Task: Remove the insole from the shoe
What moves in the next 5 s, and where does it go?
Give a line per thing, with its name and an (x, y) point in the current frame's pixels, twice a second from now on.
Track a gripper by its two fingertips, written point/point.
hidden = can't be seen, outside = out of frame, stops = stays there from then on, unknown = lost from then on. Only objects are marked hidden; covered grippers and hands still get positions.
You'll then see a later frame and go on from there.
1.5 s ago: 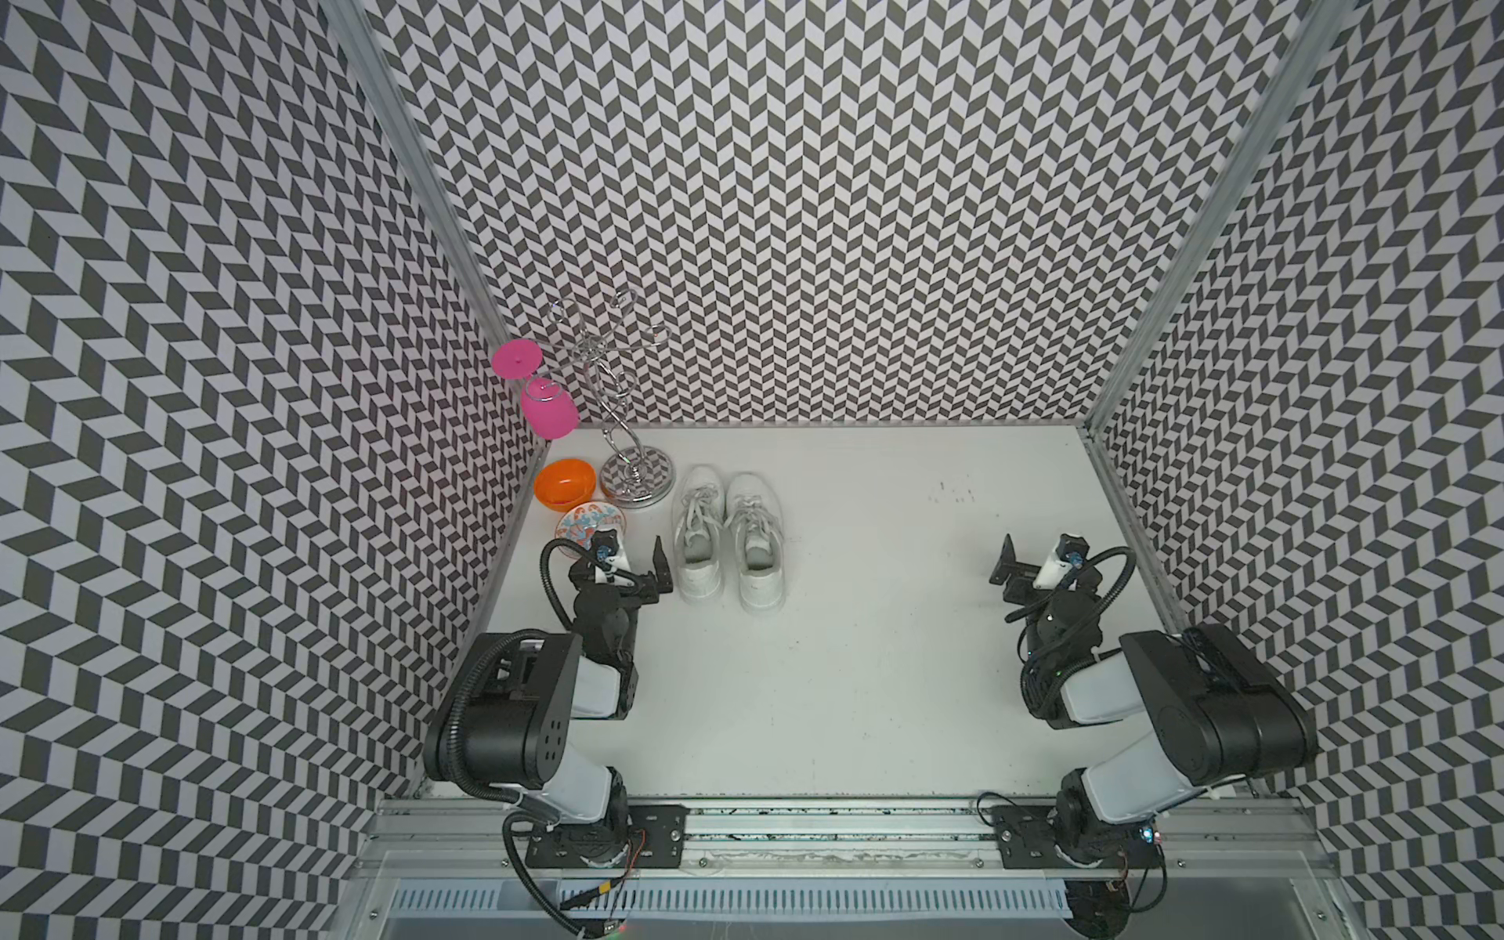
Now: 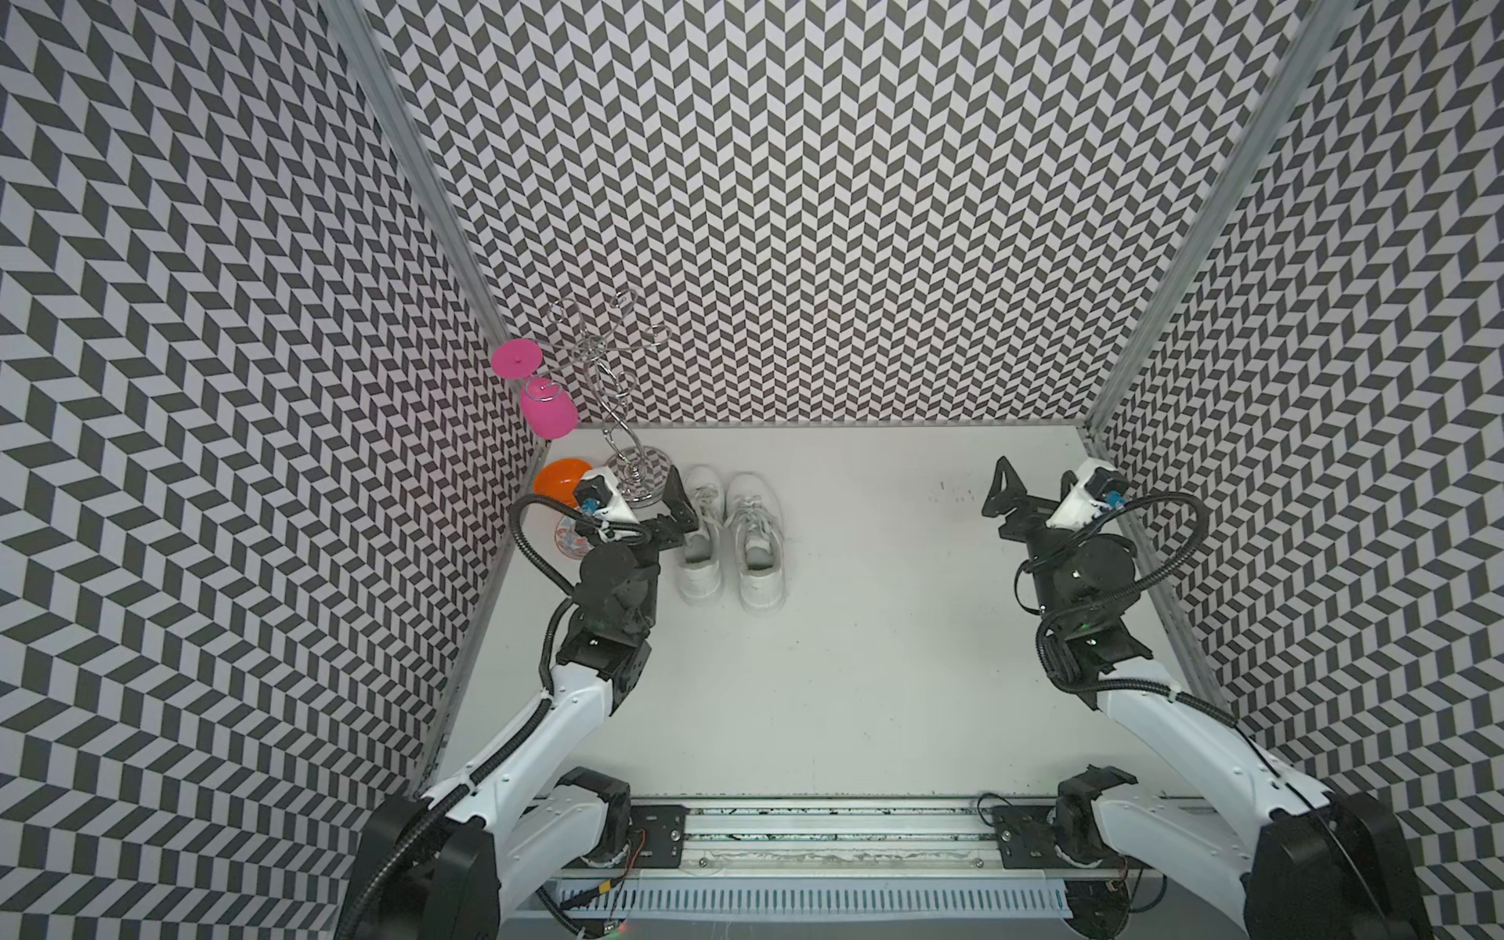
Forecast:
white sneaker: (754, 540) (754, 540) (754, 540) (754, 540) (761, 545) (812, 572) (858, 600) (862, 604) (862, 604) (856, 611) (848, 621)
robot's left gripper: (610, 486)/(673, 470) (654, 519)/(704, 496) (666, 544)/(715, 524) (668, 550)/(716, 529) (667, 550)/(716, 529) (694, 555)/(737, 539) (782, 588)/(823, 592) (822, 597)/(860, 609) (838, 603)/(862, 612) (855, 597)/(859, 599) (824, 615)/(828, 618)
robot's right gripper: (1003, 459)/(1062, 474) (941, 482)/(988, 495) (808, 515)/(851, 514) (769, 541)/(796, 536) (771, 541)/(775, 540) (837, 568)/(840, 568) (887, 610)/(893, 610) (877, 599)/(905, 598) (920, 572)/(951, 573) (916, 578)/(947, 577) (892, 604)/(916, 593)

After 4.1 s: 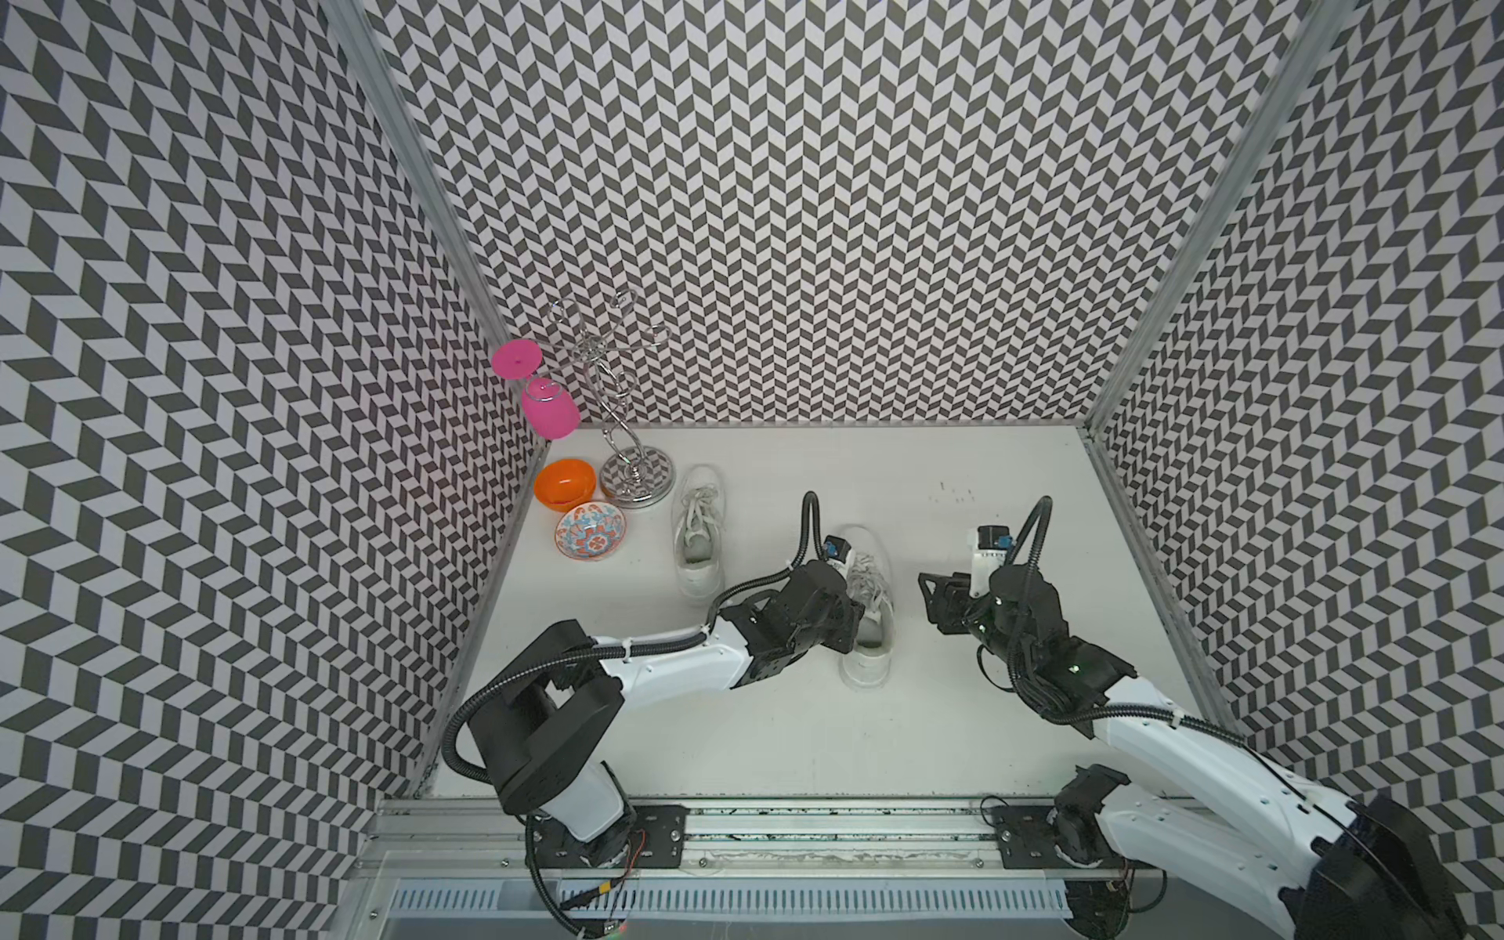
robot's left gripper: (843, 603)/(864, 611) (852, 596)/(856, 598) (824, 617)/(828, 620) (831, 619)/(835, 623) (830, 619)/(834, 622) (829, 618)/(833, 621) (829, 618)/(832, 621) (829, 618)/(833, 621) (829, 618)/(833, 621) (818, 608)/(822, 610) (809, 603)/(813, 605)
robot's right gripper: (918, 577)/(950, 577) (914, 579)/(945, 577) (883, 613)/(905, 600) (870, 632)/(881, 623) (865, 641)/(874, 634) (862, 644)/(869, 638) (861, 645)/(867, 640) (860, 651)/(869, 645) (857, 649)/(862, 645) (881, 626)/(883, 625) (927, 587)/(929, 587)

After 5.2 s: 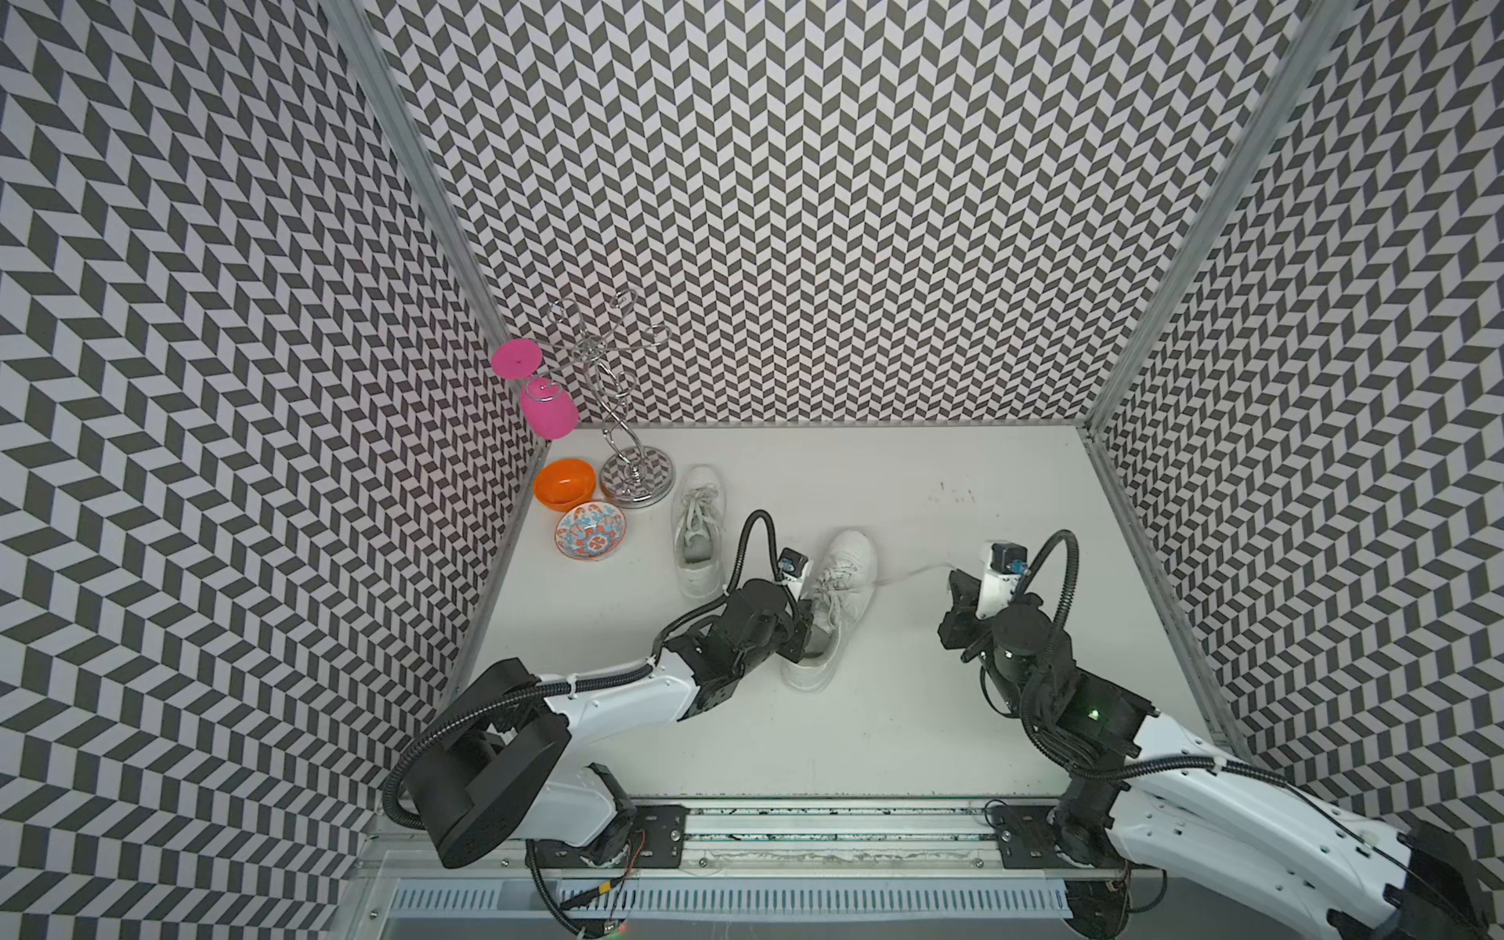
robot's right gripper: (952, 574)/(954, 573) (953, 562)/(955, 562) (911, 574)/(940, 571) (851, 617)/(867, 605) (835, 626)/(844, 620) (837, 625)/(846, 619) (841, 618)/(843, 617) (852, 611)/(854, 610) (901, 593)/(903, 592) (953, 573)/(956, 573) (903, 588)/(946, 583)

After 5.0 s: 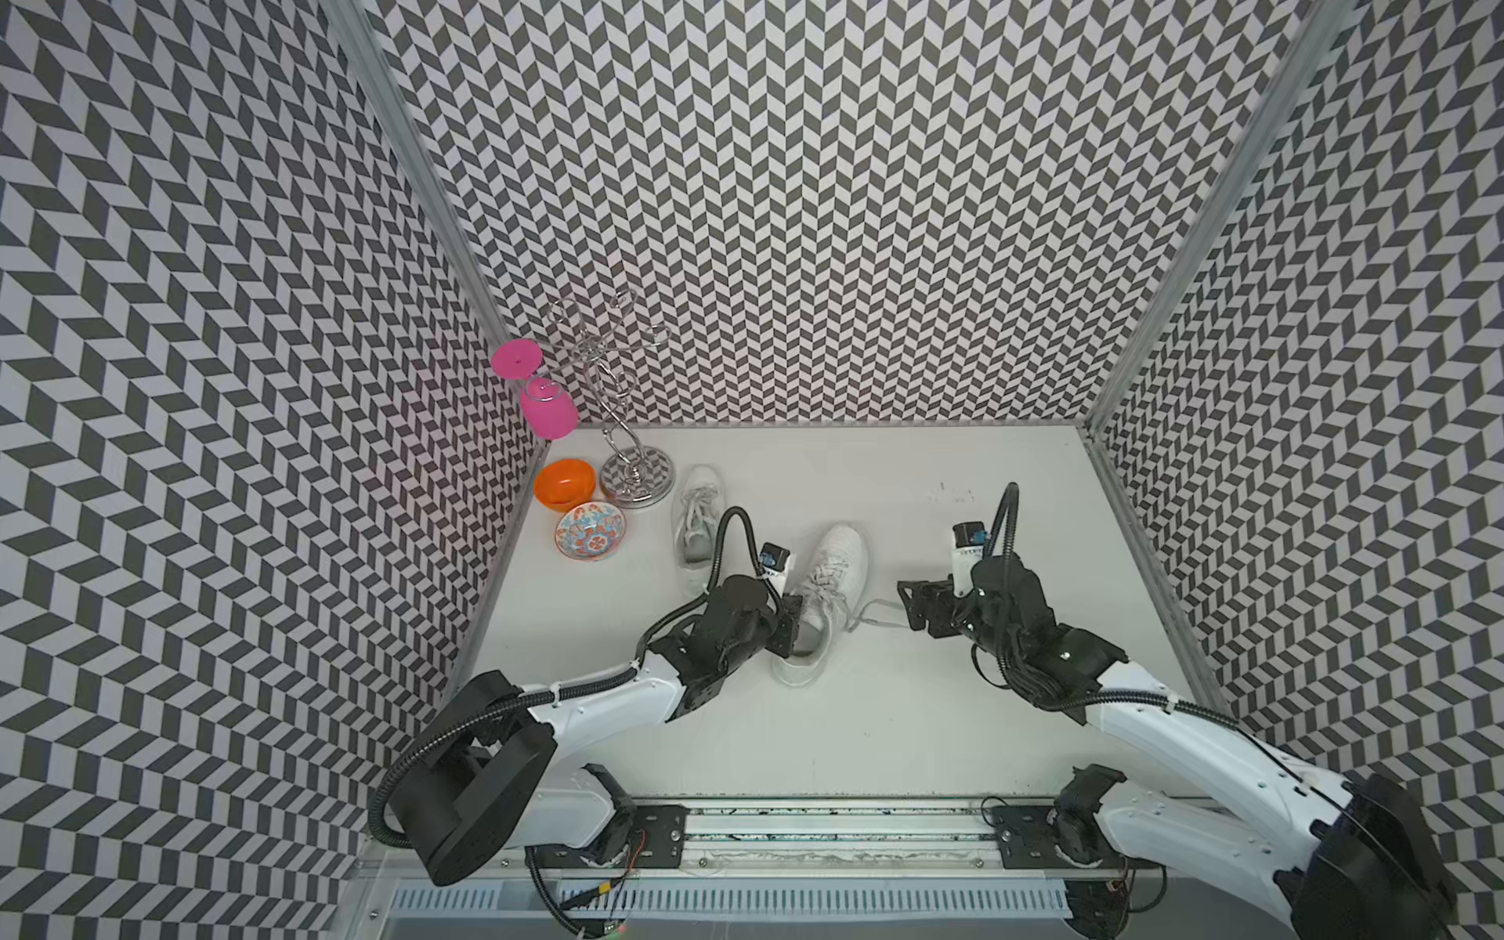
white sneaker: (820, 604) (839, 616) (842, 618) (849, 620) (850, 620) (851, 620) (851, 620) (851, 620) (851, 621) (853, 623) (840, 617)
robot's left gripper: (799, 599)/(803, 600) (819, 610)/(823, 613) (821, 613)/(825, 616) (828, 615)/(832, 618) (828, 615)/(832, 618) (830, 613)/(834, 616) (830, 612)/(834, 615) (830, 614)/(834, 617) (831, 615)/(835, 618) (832, 616)/(836, 619) (813, 607)/(817, 609)
robot's right gripper: (898, 586)/(945, 580) (837, 605)/(873, 586) (838, 609)/(865, 595) (852, 590)/(878, 581) (848, 597)/(881, 585) (861, 572)/(907, 563) (854, 567)/(902, 556) (862, 547)/(914, 541) (898, 507)/(950, 511) (940, 475)/(990, 487) (854, 562)/(900, 554)

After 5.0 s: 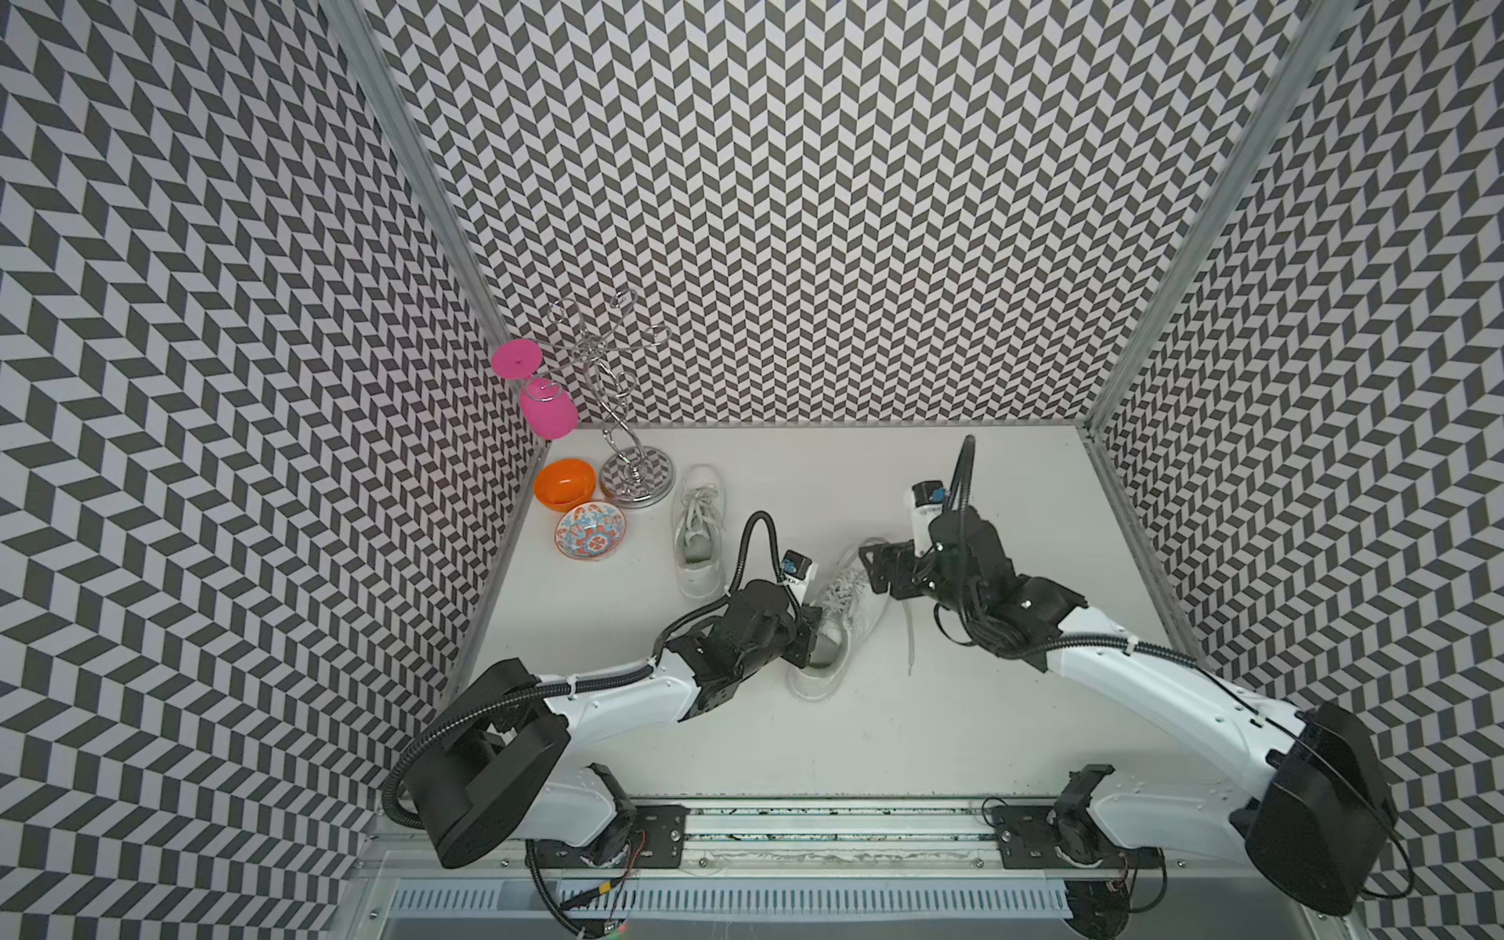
robot's right gripper: (862, 550)/(908, 545) (825, 624)/(857, 614) (831, 607)/(840, 605) (857, 597)/(860, 597) (853, 606)/(856, 605) (845, 617)/(884, 598) (819, 635)/(867, 607) (842, 598)/(889, 581) (849, 590)/(885, 579) (839, 608)/(870, 599) (822, 634)/(838, 631)

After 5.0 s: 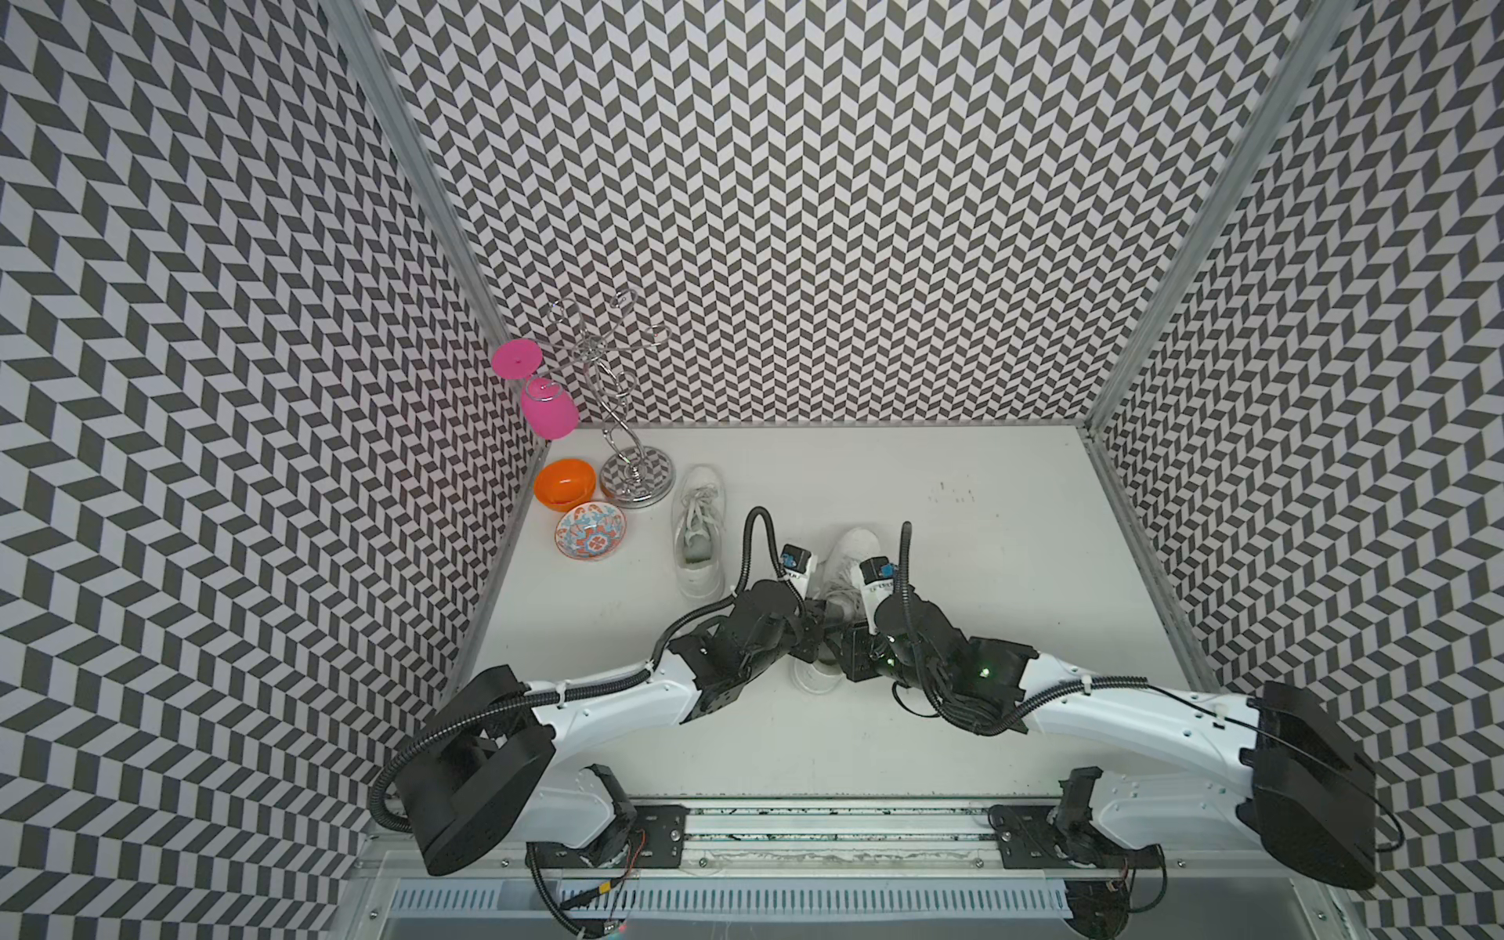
robot's right gripper: (822, 634)/(838, 631) (816, 628)/(830, 627) (810, 617)/(825, 617) (801, 609)/(812, 610) (812, 610)/(814, 610) (830, 604)/(832, 604) (838, 607)/(839, 607) (845, 607)/(847, 607) (848, 567)/(849, 567) (827, 617)/(839, 617) (812, 638)/(827, 638)

